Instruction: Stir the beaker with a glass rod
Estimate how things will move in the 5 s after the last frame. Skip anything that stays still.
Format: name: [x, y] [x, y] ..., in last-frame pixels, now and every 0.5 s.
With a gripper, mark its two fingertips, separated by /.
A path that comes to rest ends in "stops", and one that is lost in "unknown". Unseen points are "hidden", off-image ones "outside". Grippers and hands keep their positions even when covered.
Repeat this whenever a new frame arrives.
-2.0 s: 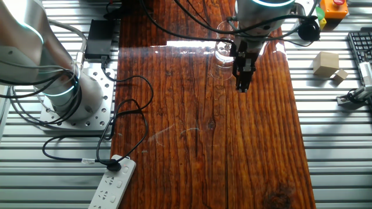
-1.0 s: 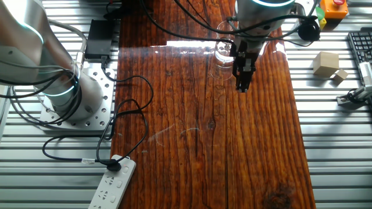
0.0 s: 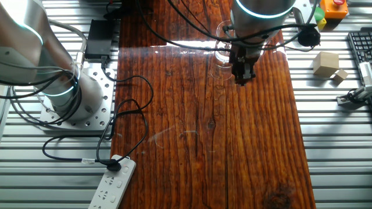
black two-finger gripper: [238, 84]/[243, 85] [240, 74]/[249, 74] [242, 69]/[251, 69] [242, 67]/[250, 66] [243, 66]/[251, 66] [244, 67]/[252, 66] [244, 57]/[252, 55] [241, 27]/[249, 27] [236, 12]/[242, 13] [234, 10]/[240, 10] [234, 9]/[239, 10]

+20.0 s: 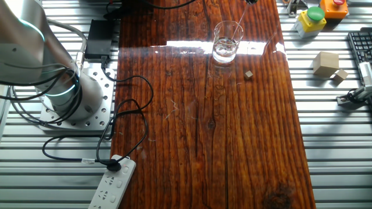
thin glass rod: [239, 23] [233, 23] [232, 23] [235, 25] [238, 26] [237, 25] [233, 25] [231, 25] [234, 25] [237, 25] [231, 25]
black two-finger gripper: [247, 2]/[251, 4] [239, 3]/[244, 4] [239, 4]/[243, 6] [242, 6]/[246, 8] [244, 9]/[248, 10] [243, 7]/[247, 9] [240, 5]/[244, 7] [238, 6]/[243, 8] [241, 6]/[245, 8] [244, 6]/[248, 8] [238, 6]/[242, 8]

